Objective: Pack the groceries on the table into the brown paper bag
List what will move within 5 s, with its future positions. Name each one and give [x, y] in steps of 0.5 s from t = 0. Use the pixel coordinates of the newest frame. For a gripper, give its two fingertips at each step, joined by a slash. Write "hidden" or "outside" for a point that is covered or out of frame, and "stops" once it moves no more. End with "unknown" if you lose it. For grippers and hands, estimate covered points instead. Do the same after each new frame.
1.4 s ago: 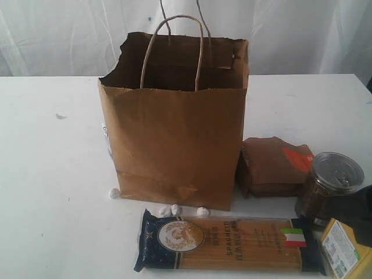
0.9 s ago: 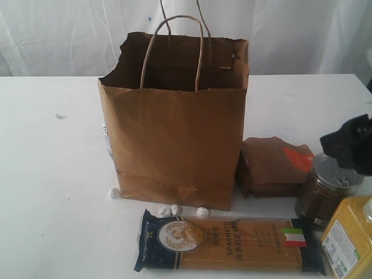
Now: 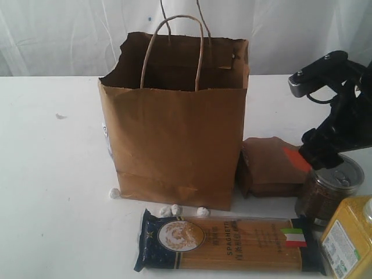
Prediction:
clear jar with metal lid: [328, 189] [328, 189] [328, 189] [328, 189] [328, 189] [327, 189] [327, 189] [326, 189] [325, 189] [324, 189] [335, 115]
right gripper: [321, 169]/[301, 152] [314, 163]/[312, 151] [306, 157]/[324, 150] [301, 165]/[341, 154] [301, 184]/[352, 169] [304, 189]/[355, 176] [306, 185]/[356, 174] [305, 187]/[354, 176] [303, 191]/[351, 179] [303, 191]/[350, 179] [317, 113]/[363, 105]

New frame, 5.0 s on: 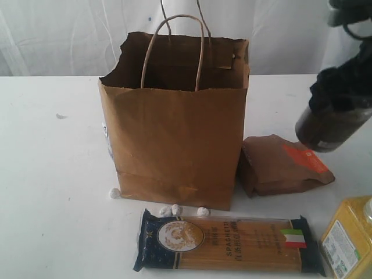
clear jar with metal lid: [335, 115] [300, 97] [264, 79] [228, 60] [222, 73] [219, 82] hidden hidden hidden hidden hidden
small white ball: [115, 193] [115, 193] [115, 193] [115, 193] [115, 193] [115, 193] [115, 193] [110, 192] [105, 191] stops
right gripper: [317, 113]/[363, 105] [280, 96]/[326, 83] [243, 80]/[288, 61] [206, 63]/[251, 40] [198, 71]/[244, 51] [194, 78]/[241, 60] [203, 70]/[249, 49] [207, 63]/[254, 37] [220, 36]/[272, 12] outside [358, 148]/[353, 134]

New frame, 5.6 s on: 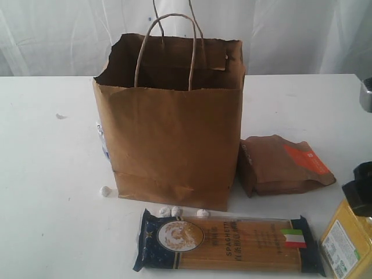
yellow grain bottle: [352, 239] [352, 239] [351, 238] [337, 207] [305, 133] [273, 59] [231, 23] [183, 48] [162, 70] [153, 75] [146, 74]
right gripper: [355, 214]/[371, 203] [353, 231]/[371, 221] [336, 237]/[370, 235] [325, 241]/[369, 244] outside outside [203, 7]/[247, 0] [165, 41]/[210, 23] [146, 63]/[187, 45] [136, 68]/[177, 50] [132, 61]/[174, 43]

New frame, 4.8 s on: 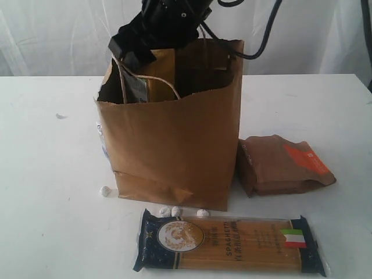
yellow grain bottle: [148, 76] [144, 73] [143, 70] [142, 69] [142, 69] [142, 69] [142, 69] [142, 69] [142, 69] [142, 69] [133, 69]
brown pouch with orange label: [284, 166] [284, 166] [284, 166] [284, 166] [284, 166] [284, 166] [284, 166] [284, 166] [284, 166] [283, 165] [273, 163]
brown paper bag with handles: [171, 123] [171, 123] [170, 123] [170, 123] [170, 123] [170, 123] [170, 123] [170, 123] [170, 123] [170, 123] [163, 121]
right gripper: [131, 70]/[173, 51] [133, 47]/[176, 30] outside outside outside [304, 236]/[285, 206] [312, 192]/[285, 170] [319, 179]/[317, 158] [330, 174]/[331, 151] [315, 164]/[319, 140] [298, 168]/[303, 143]

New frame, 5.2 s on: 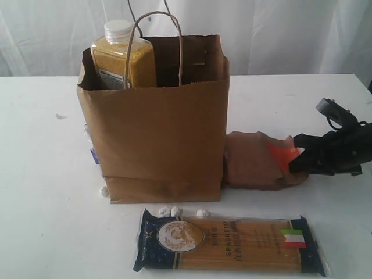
brown pouch with orange label: [264, 161] [284, 144] [305, 161] [309, 162] stops
right gripper: [289, 169]/[295, 143] [309, 124]/[314, 102] [308, 134]/[302, 113] [306, 139]/[310, 116] [320, 121]/[317, 110] [331, 122]/[328, 109] [333, 127]/[330, 113] [334, 129]/[331, 115] [333, 132]/[329, 117] [333, 138]/[329, 123] [334, 136]/[330, 121]
left gripper: outside outside outside outside outside outside outside outside outside [41, 157]/[17, 112] [63, 141]/[47, 98]

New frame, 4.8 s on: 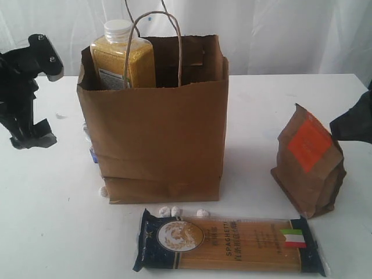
small blue and white carton: [99, 142] [99, 142] [99, 142] [99, 142] [99, 142] [99, 142] [99, 142] [95, 138] [82, 108] [59, 15] [126, 10]
right gripper: [334, 139]/[330, 124] [335, 132]/[331, 116] [336, 126]/[332, 111] [336, 125]/[332, 109] [336, 125]/[332, 110] [335, 127]/[332, 112] [335, 130]/[331, 115] [334, 129]/[330, 114] [332, 129]/[328, 114] [330, 131]/[326, 116] [328, 133]/[324, 118]
left gripper: [56, 141]/[37, 96] [74, 140]/[62, 101] [88, 141]/[81, 106] [96, 146]/[92, 111] [100, 146]/[97, 112] [101, 144]/[98, 110] [103, 145]/[100, 111] [100, 143]/[99, 117] [84, 108]/[87, 92] [55, 8]/[63, 0] [118, 6]/[129, 0]

